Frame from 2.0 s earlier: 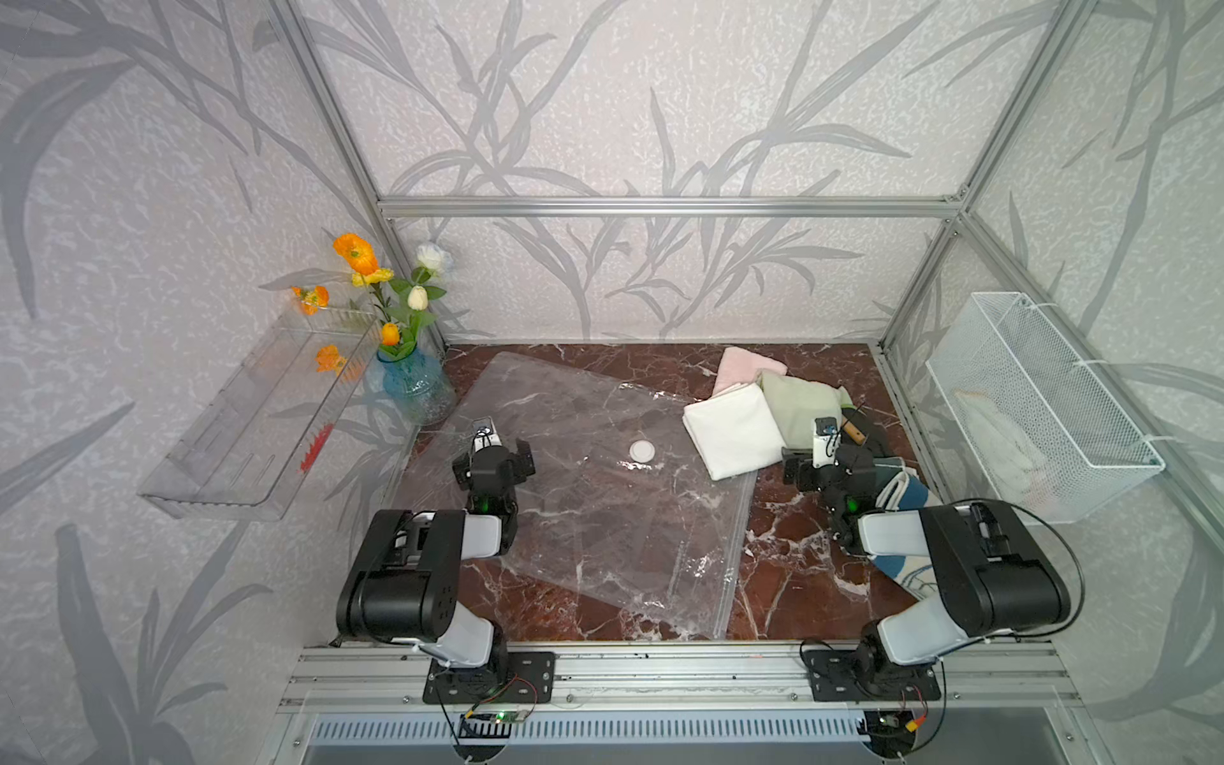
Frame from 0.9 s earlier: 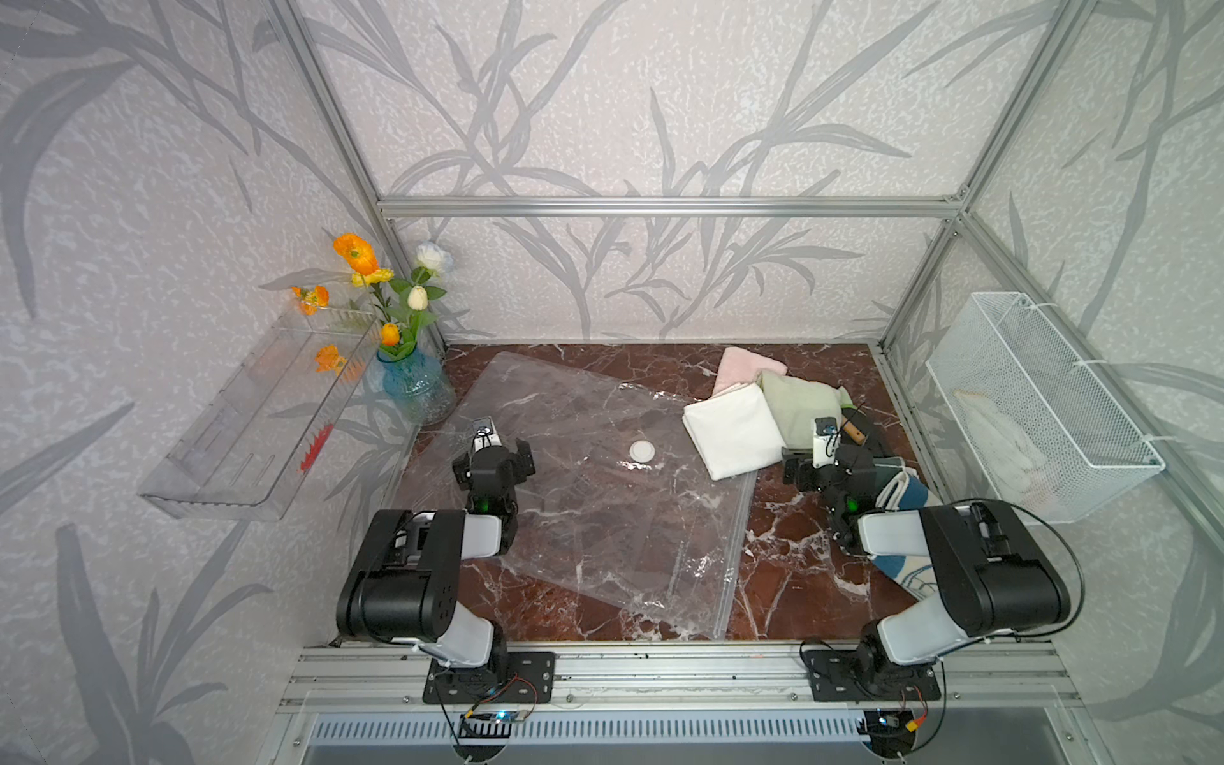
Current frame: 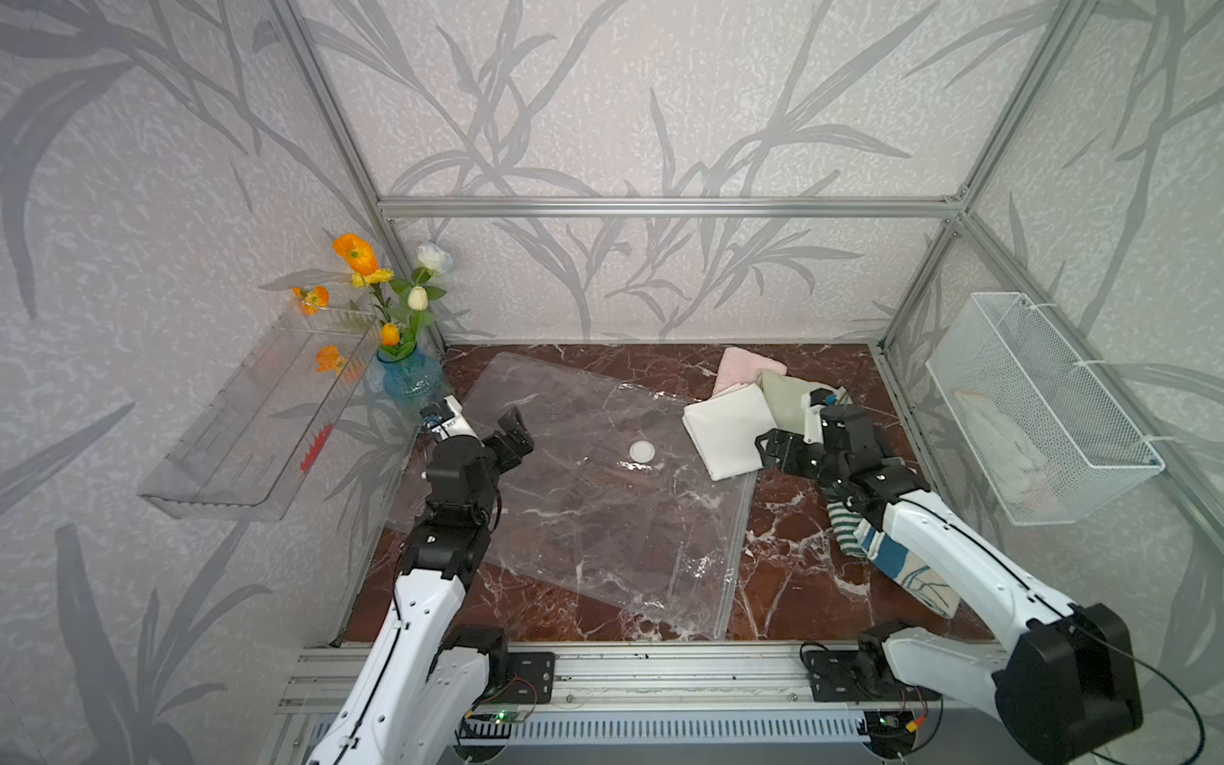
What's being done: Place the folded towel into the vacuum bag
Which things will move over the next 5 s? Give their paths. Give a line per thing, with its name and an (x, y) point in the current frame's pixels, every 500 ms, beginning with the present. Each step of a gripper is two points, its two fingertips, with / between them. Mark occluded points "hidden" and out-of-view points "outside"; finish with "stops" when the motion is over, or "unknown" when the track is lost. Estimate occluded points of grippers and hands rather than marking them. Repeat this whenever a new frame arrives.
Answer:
white folded towel: (734, 432) (734, 432) (734, 432) (734, 432) (734, 432) (734, 432) (734, 432) (737, 427) (775, 435) (802, 440) (803, 440)
robot's left gripper: (472, 434)/(516, 411) (569, 468)/(612, 461) (599, 511)/(642, 506) (576, 520)/(613, 504) (577, 485)/(613, 471) (528, 503)/(569, 482) (536, 507)/(576, 486) (530, 517)/(570, 496) (528, 509)/(568, 487) (515, 514)/(557, 490) (517, 531)/(558, 505)
robot's right gripper: (757, 440)/(793, 449) (680, 467)/(701, 463) (681, 471)/(693, 468) (700, 511)/(710, 509) (674, 563)/(683, 560) (749, 445)/(777, 454) (759, 453)/(790, 462) (767, 456)/(768, 457) (838, 421)/(839, 421) (809, 425)/(844, 418) (666, 406)/(695, 395)

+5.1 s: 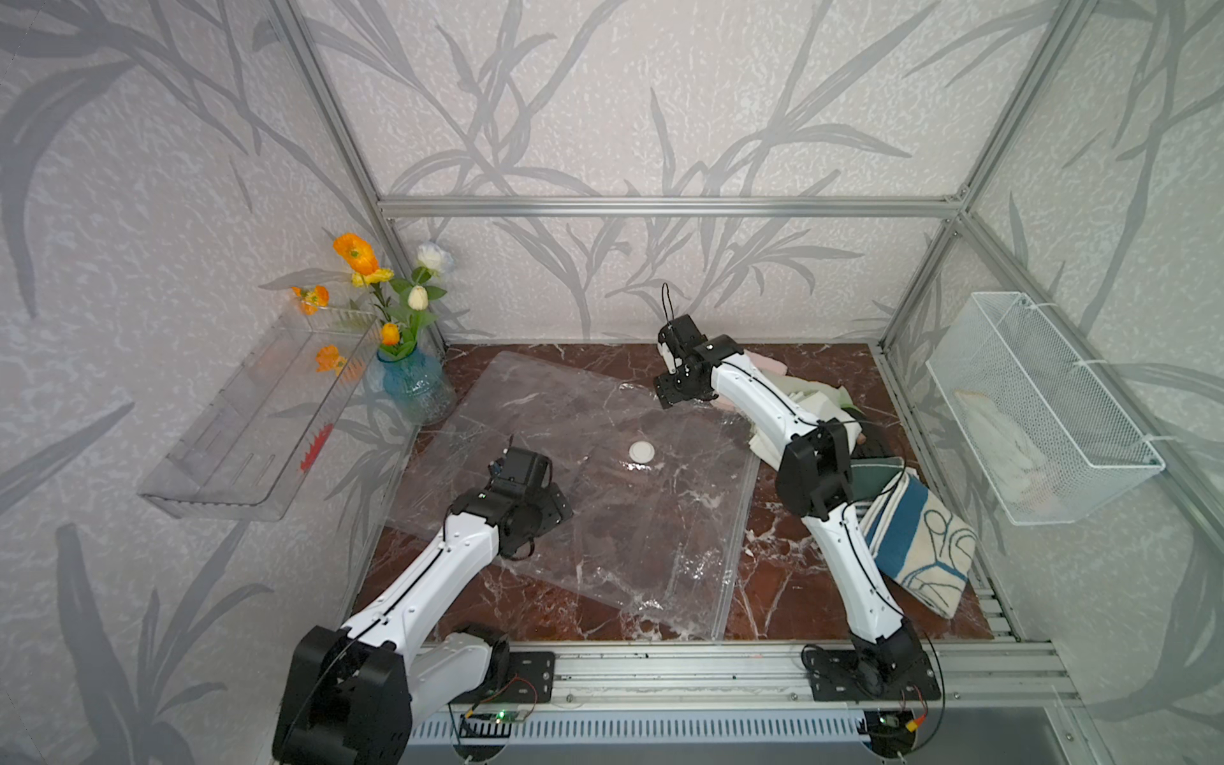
clear vacuum bag: (583, 490) (583, 490) (583, 492) (585, 500) (594, 510) (602, 518) (610, 520) (615, 517) (617, 515) (620, 508) (636, 496)
robot's left gripper: (519, 536)/(560, 509) (534, 539)/(575, 514) (535, 549)/(575, 522) (531, 550)/(569, 520) (533, 526)/(573, 501) (545, 495)/(584, 473) (538, 489)/(577, 469) (528, 494)/(570, 471) (492, 529)/(532, 495) (502, 550)/(534, 518) (544, 506)/(548, 501)
robot's right gripper: (661, 397)/(690, 387) (672, 411)/(700, 400) (676, 411)/(695, 403) (688, 428)/(691, 427) (701, 437)/(702, 437) (730, 484)/(731, 484) (734, 478)/(735, 478) (733, 469)/(734, 469) (734, 469)/(735, 469) (730, 461)/(731, 461) (727, 439)/(728, 439)

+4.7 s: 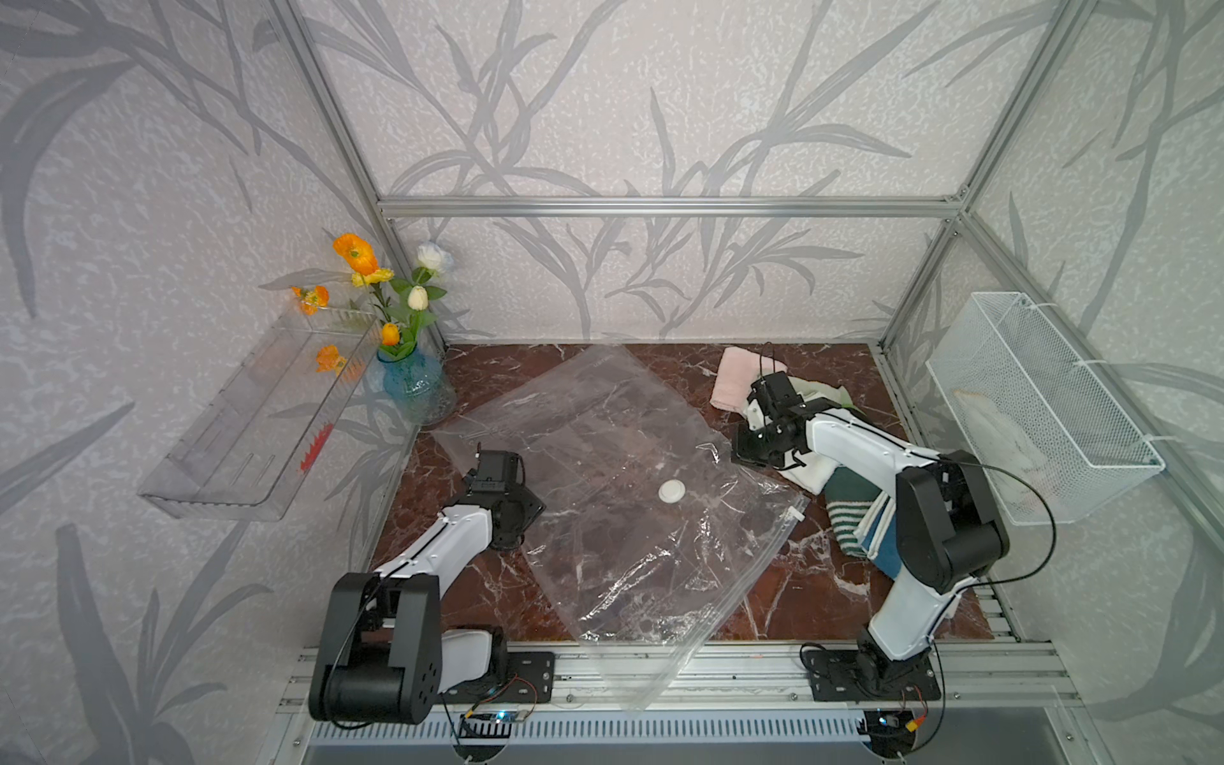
clear vacuum bag: (622, 503) (645, 492) (635, 487) (624, 484) (624, 484) (624, 484) (624, 484) (624, 484) (624, 484) (624, 484) (613, 484)
blue and cream patterned towel: (916, 541) (916, 541) (916, 541) (916, 541) (916, 541) (916, 541) (917, 545) (922, 549) (867, 492) (772, 464) (679, 472)
robot's left gripper: (518, 529)/(537, 508) (551, 486)/(551, 486) (534, 439)/(535, 439) (501, 454)/(528, 440) (564, 455)/(595, 446) (608, 464)/(637, 457) (615, 466)/(643, 459) (615, 466)/(644, 459) (618, 466)/(646, 459) (610, 486)/(635, 476) (565, 485)/(589, 470)
robot's right gripper: (732, 459)/(733, 459) (739, 429)/(740, 429) (736, 485)/(736, 485) (735, 460)/(761, 466) (816, 478)/(849, 489) (851, 495)/(902, 512) (868, 514)/(913, 535) (887, 526)/(896, 532) (893, 504)/(899, 507) (723, 446)/(729, 445) (627, 489)/(654, 481)

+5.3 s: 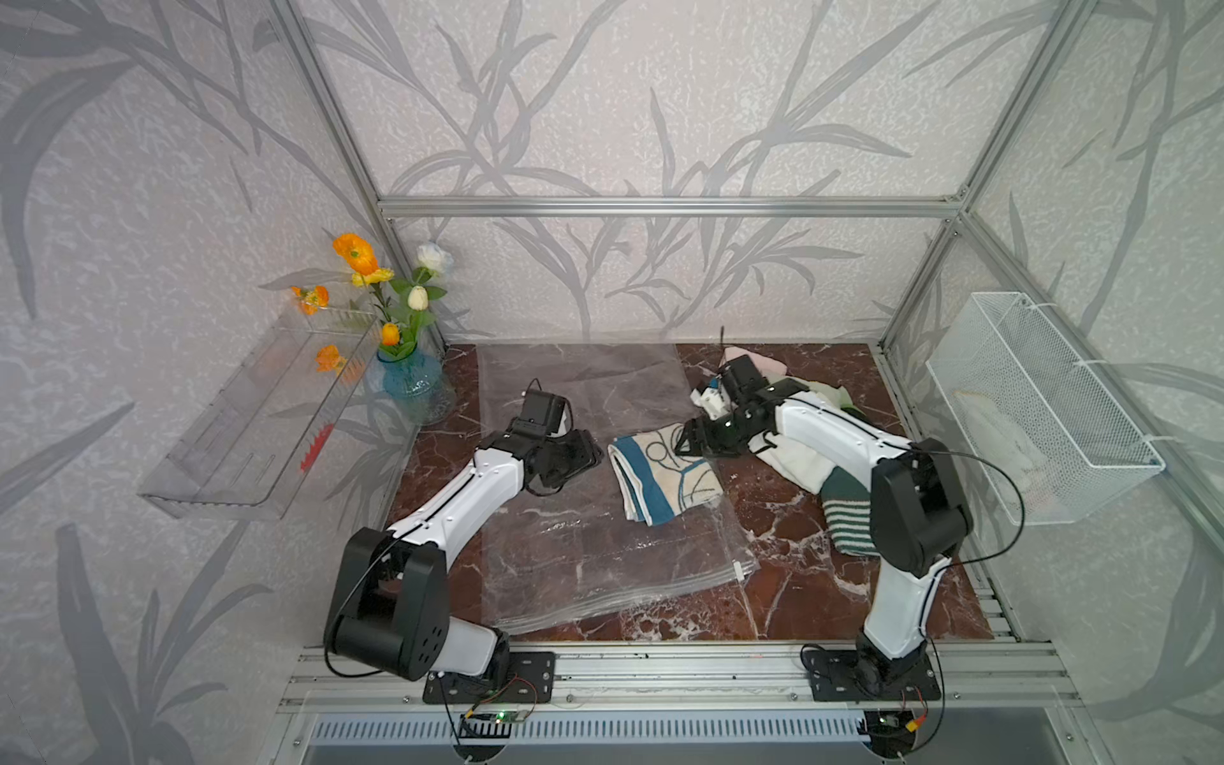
clear vacuum bag: (600, 484) (600, 484) (606, 483) (621, 481) (629, 480) (629, 475) stops
blue and cream patterned towel: (664, 472) (666, 472) (668, 474) (670, 479) (670, 483) (672, 478) (677, 473) (687, 470) (701, 464) (754, 476) (764, 487)
robot's left gripper: (579, 469)/(603, 455) (635, 470)/(648, 464) (638, 475)/(648, 470) (654, 477)/(660, 473) (638, 485)/(644, 480) (605, 491)/(612, 486) (596, 505)/(603, 500) (595, 505)/(602, 500) (593, 494)/(606, 488) (667, 525)/(695, 536) (667, 550)/(698, 570)
robot's right gripper: (674, 454)/(699, 456) (691, 469)/(710, 469) (699, 472)/(703, 472) (690, 456)/(696, 452) (652, 486)/(675, 473) (650, 490)/(674, 470) (665, 481)/(686, 463) (680, 475)/(693, 464) (690, 463)/(695, 460) (745, 484)/(750, 485) (766, 495)/(775, 496)

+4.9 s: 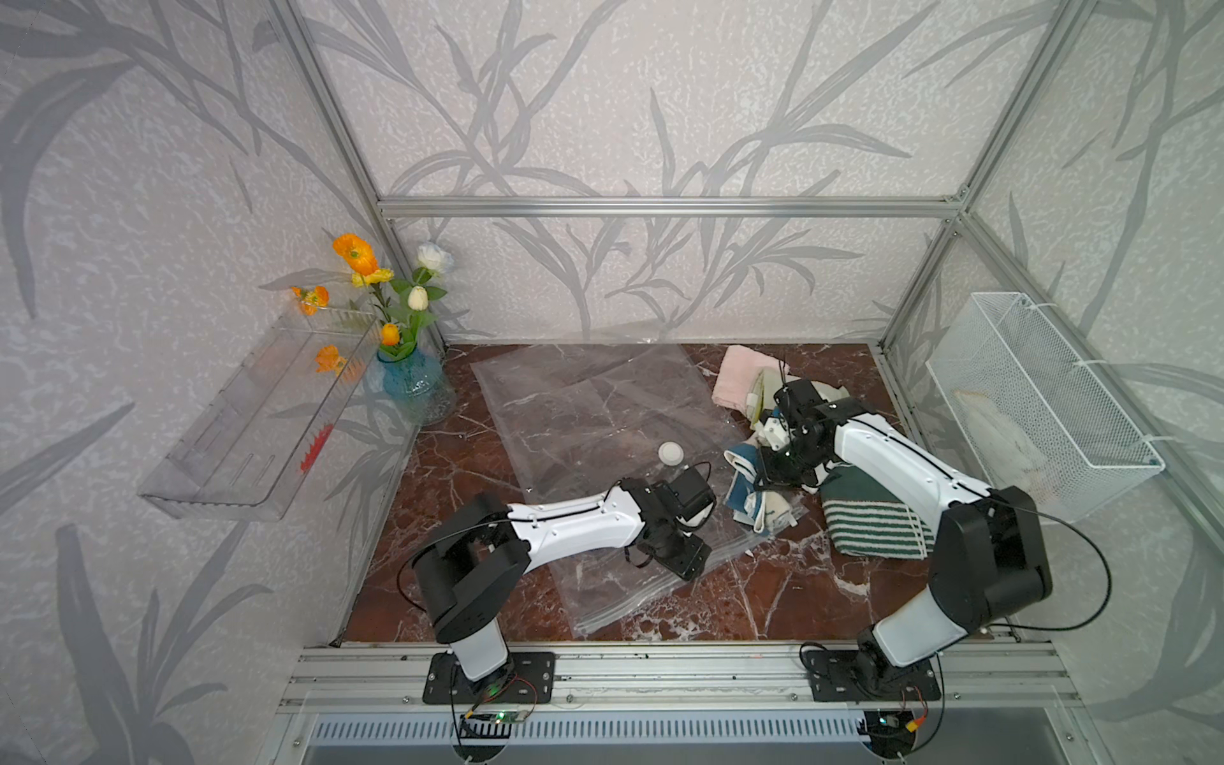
clear vacuum bag: (629, 469) (622, 474) (621, 474) (620, 474) (620, 472) (614, 463) (604, 452) stops
blue and cream patterned towel: (761, 484) (773, 497) (775, 491) (778, 469) (777, 474) (780, 480) (739, 522) (699, 529) (677, 532) (663, 545) (662, 543)
robot's left gripper: (669, 552)/(701, 573) (666, 551)/(695, 569) (668, 551)/(696, 568) (674, 546)/(708, 571) (683, 550)/(708, 580) (681, 539)/(683, 541) (661, 491)/(662, 492) (663, 455)/(663, 456) (664, 449)/(665, 449) (670, 478)/(670, 478) (677, 484)/(678, 485)
robot's right gripper: (756, 488)/(762, 488) (749, 496)/(790, 493) (768, 500)/(779, 498) (770, 476)/(781, 476) (767, 485)/(778, 486) (771, 488)/(782, 488) (735, 530)/(744, 527) (698, 553)/(707, 549) (664, 547)/(690, 527) (711, 542)/(744, 540) (703, 553)/(724, 565)

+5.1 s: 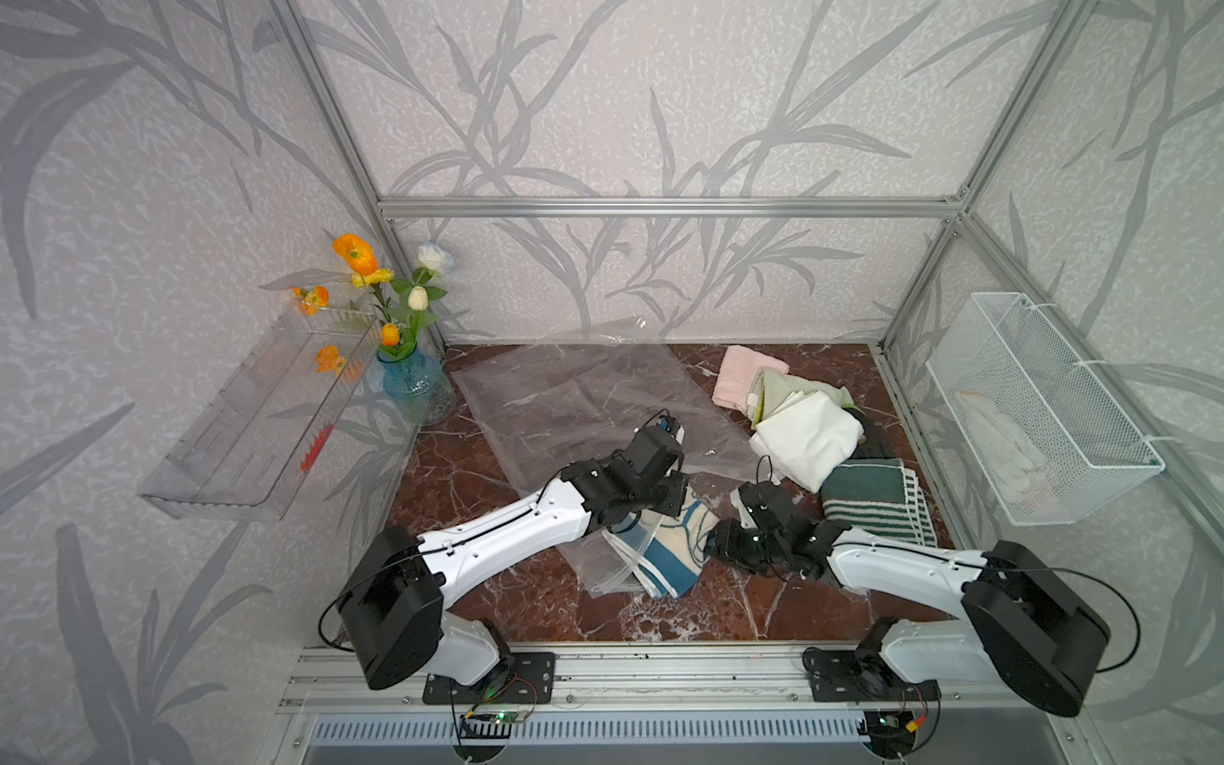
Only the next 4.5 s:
blue and cream patterned towel: (662, 543) (652, 530) (629, 509) (604, 488) (591, 480) (586, 480) (589, 484) (562, 455) (558, 453) (583, 479)
robot's left gripper: (677, 485)/(678, 486) (679, 484)/(680, 484) (683, 476)/(683, 476) (673, 473)/(674, 474) (658, 463)/(659, 463) (666, 463)/(666, 463) (682, 435)/(683, 435) (690, 446)/(690, 446) stops
robot's right gripper: (699, 546)/(715, 554) (670, 505)/(691, 516) (648, 506)/(656, 511) (618, 501)/(623, 505) (601, 481)/(605, 484) (613, 498)/(615, 499) (611, 492)/(613, 493) (584, 480)/(587, 481) (580, 477)/(593, 487) (621, 502)/(638, 516)

